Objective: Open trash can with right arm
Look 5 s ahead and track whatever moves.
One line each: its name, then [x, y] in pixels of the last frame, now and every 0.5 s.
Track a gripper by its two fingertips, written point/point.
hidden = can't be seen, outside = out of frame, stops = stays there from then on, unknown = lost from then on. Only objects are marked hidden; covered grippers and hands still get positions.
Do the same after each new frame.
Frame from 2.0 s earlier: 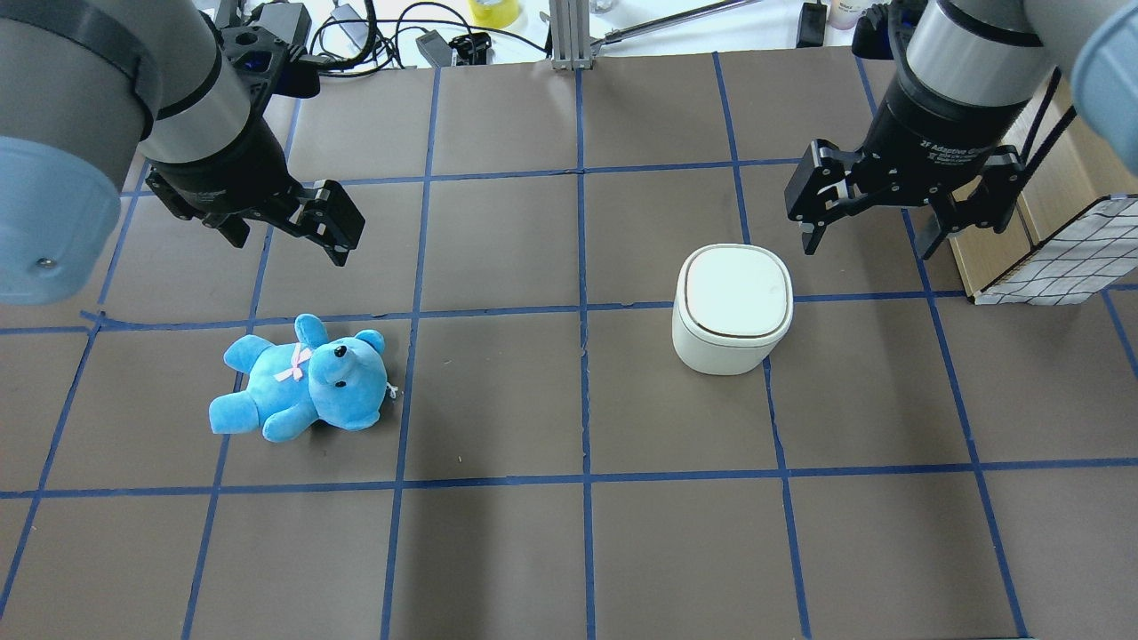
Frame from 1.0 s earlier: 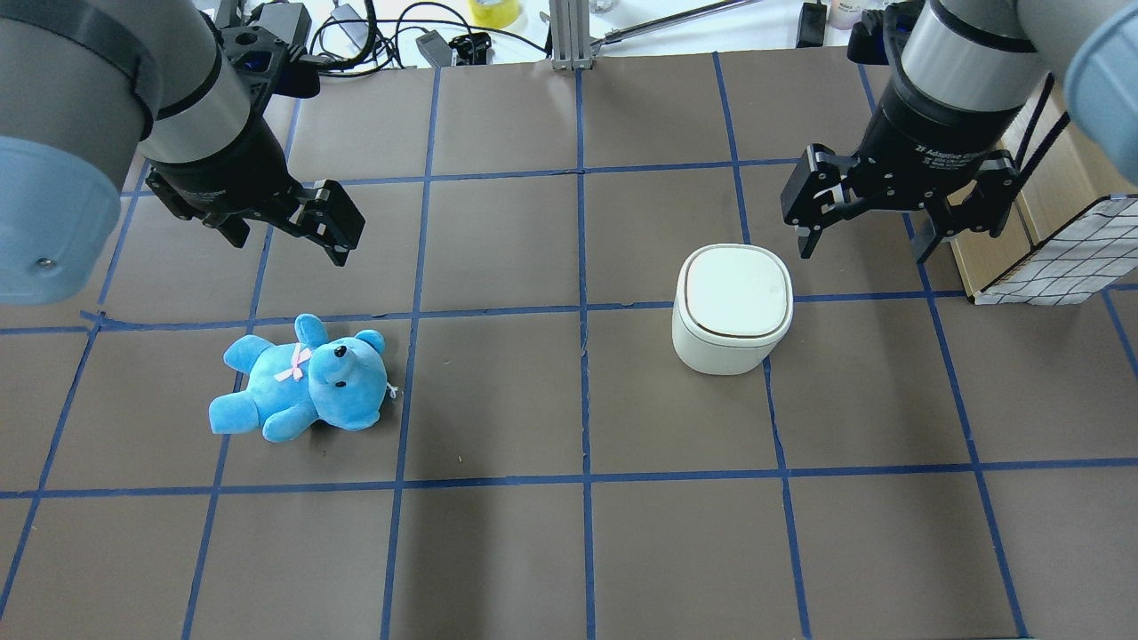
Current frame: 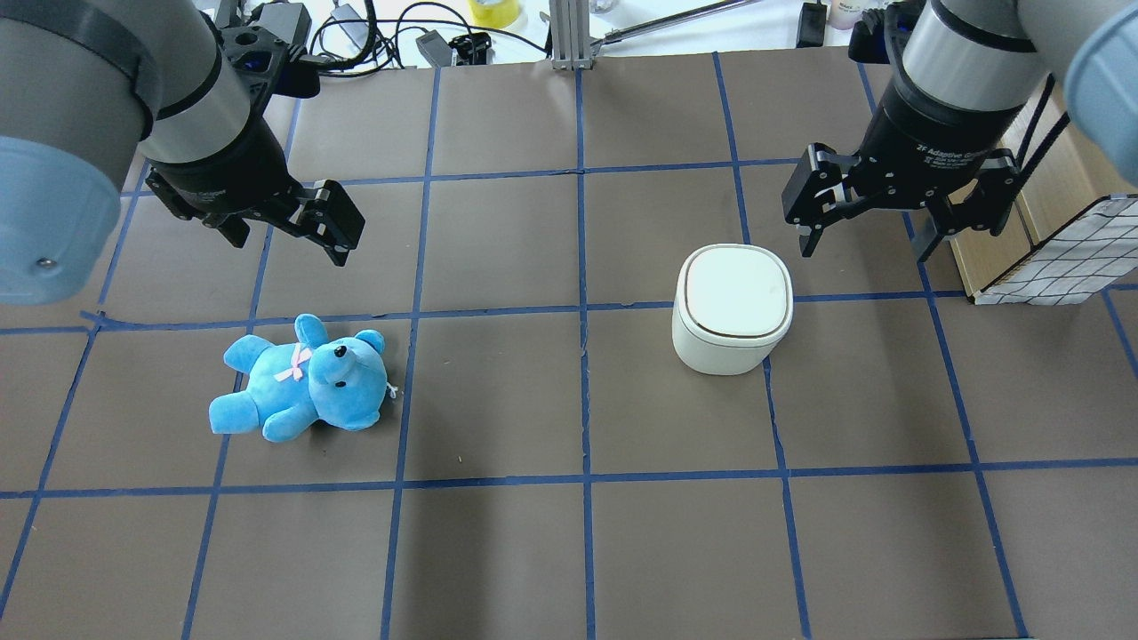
robot's right gripper: [809, 251]/[914, 256] [812, 250]/[917, 255] [813, 251]/[918, 256] [812, 250]/[918, 255] [812, 250]/[918, 255] [819, 256]/[899, 260] [847, 264]/[849, 264] [823, 254]/[823, 254] [801, 268]/[801, 268] [795, 276]/[795, 276] [789, 273]/[790, 273]

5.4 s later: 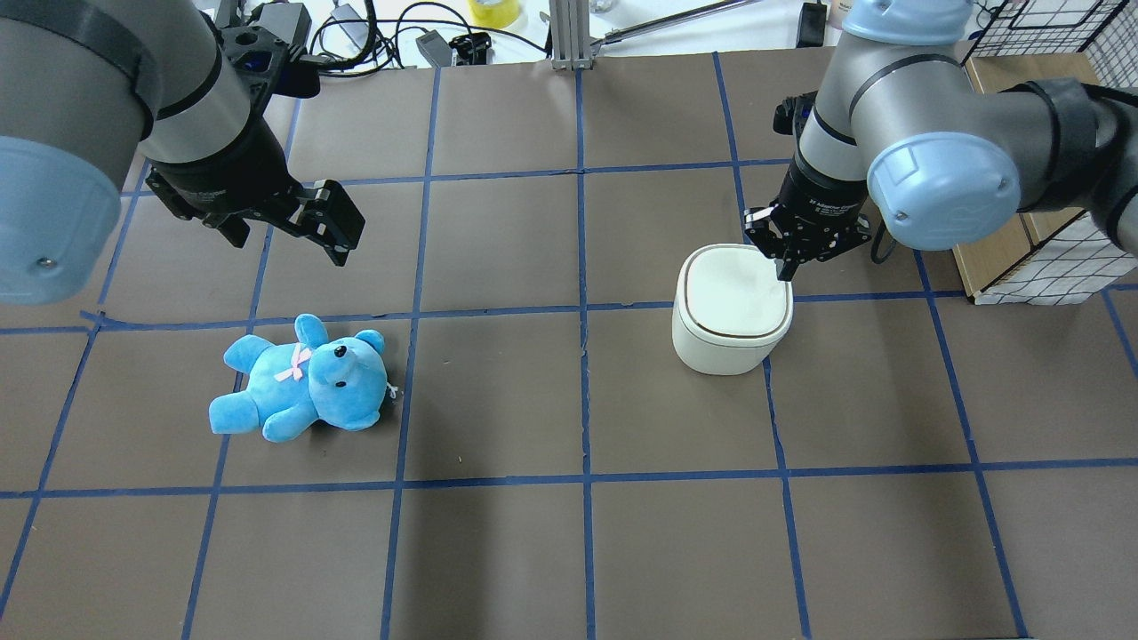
robot's right gripper: [785, 275]/[786, 275] [773, 276]/[773, 276] [773, 280]/[773, 280] [772, 284]/[772, 284] [770, 285]/[771, 285] [770, 284]/[770, 284] [780, 255]/[780, 255] [802, 218]/[804, 218] [813, 211]/[842, 214] [807, 201]/[906, 208] [808, 212]/[911, 219]

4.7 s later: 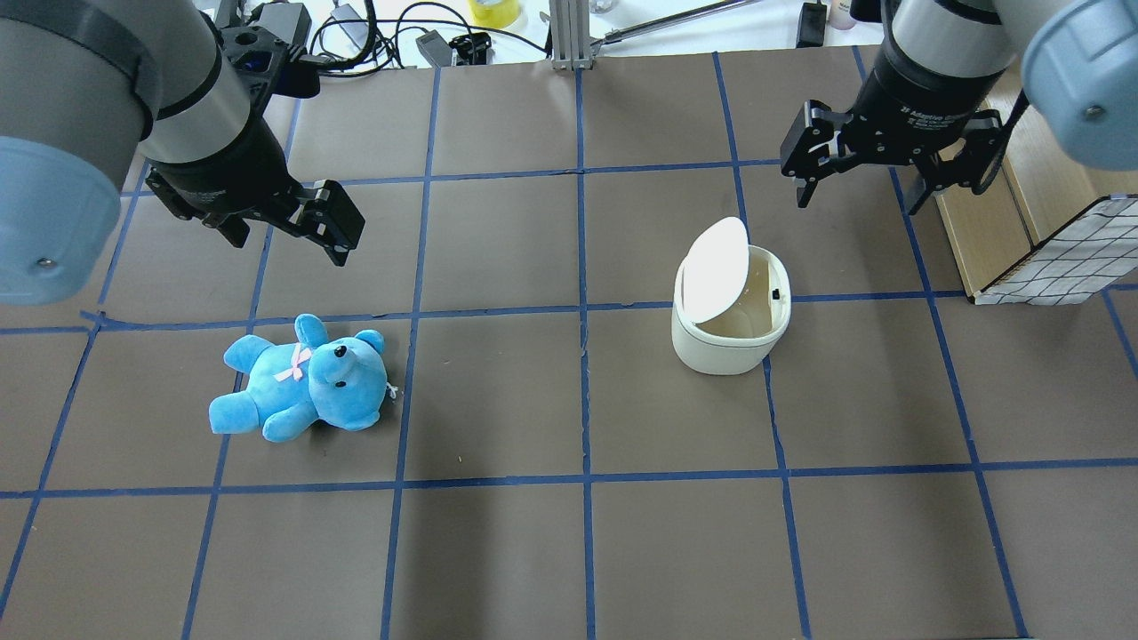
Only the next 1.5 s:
robot's right gripper: [808, 205]/[910, 212] [808, 215]/[911, 222] [809, 231]/[912, 239] [810, 238]/[914, 246]

